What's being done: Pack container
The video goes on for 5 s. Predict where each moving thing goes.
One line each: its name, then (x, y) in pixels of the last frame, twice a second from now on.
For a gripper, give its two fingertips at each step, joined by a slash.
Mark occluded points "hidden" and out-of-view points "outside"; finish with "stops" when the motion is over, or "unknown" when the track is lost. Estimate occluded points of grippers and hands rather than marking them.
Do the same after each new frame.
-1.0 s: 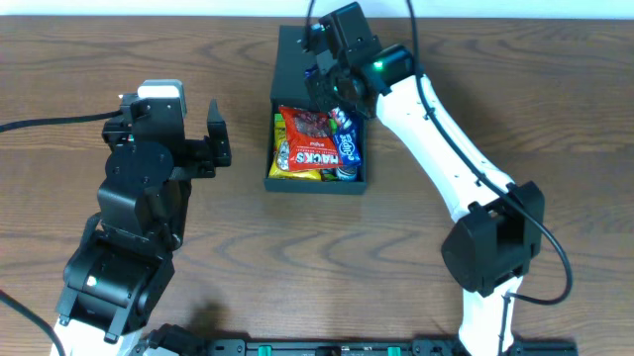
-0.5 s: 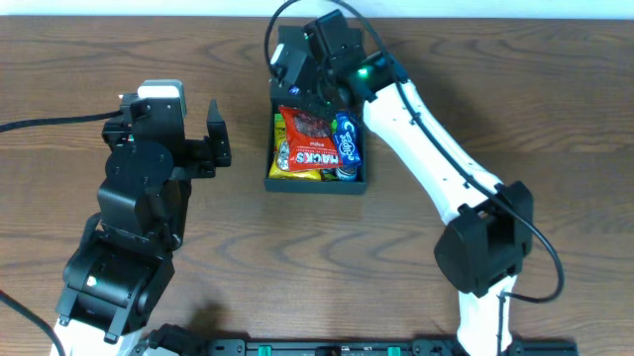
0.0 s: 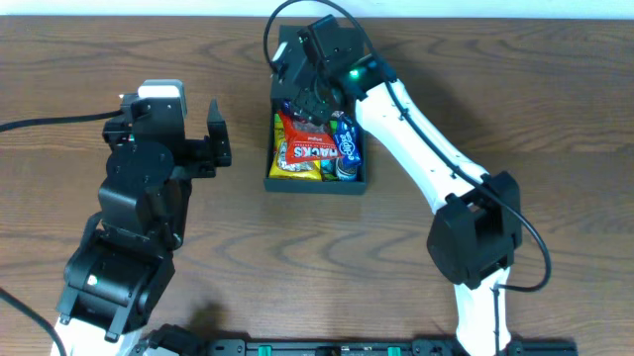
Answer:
dark green box lid: (319, 62) (319, 62) (319, 62) (319, 62) (320, 62) (318, 56) (313, 116) (311, 150) (311, 145) stops
left gripper: (214, 100)/(123, 102) (212, 103)/(182, 100) (219, 69)/(214, 64) (251, 70)/(248, 66) (270, 82)/(267, 78) (269, 79)/(268, 74) (270, 59)/(269, 55) (259, 59)/(259, 55) (243, 142)/(202, 132) (236, 238)/(150, 222) (240, 266)/(152, 252)
right gripper: (310, 120)/(316, 106) (379, 91)/(384, 84) (390, 80)/(393, 76) (374, 90)/(376, 86) (368, 93)/(370, 89) (366, 88)/(367, 83) (357, 75)/(357, 71) (374, 75)/(375, 71) (412, 151)/(449, 139) (431, 249)/(501, 228) (414, 295)/(466, 271)

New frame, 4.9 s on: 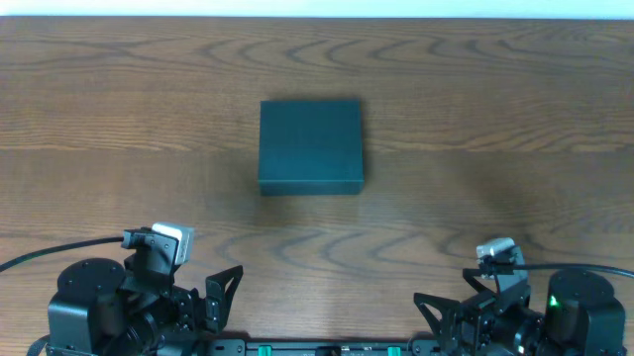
left gripper: (242, 266)/(155, 251) (233, 265)/(143, 257) (210, 244)/(128, 247) (229, 238)/(158, 236) (234, 239)/(164, 235) stops
right gripper: (414, 295)/(466, 271) (414, 295)/(466, 271) (414, 295)/(466, 271) (414, 295)/(466, 271) (415, 293)/(467, 270) (419, 287)/(473, 265) (416, 271)/(471, 255) (404, 253)/(459, 243) stops

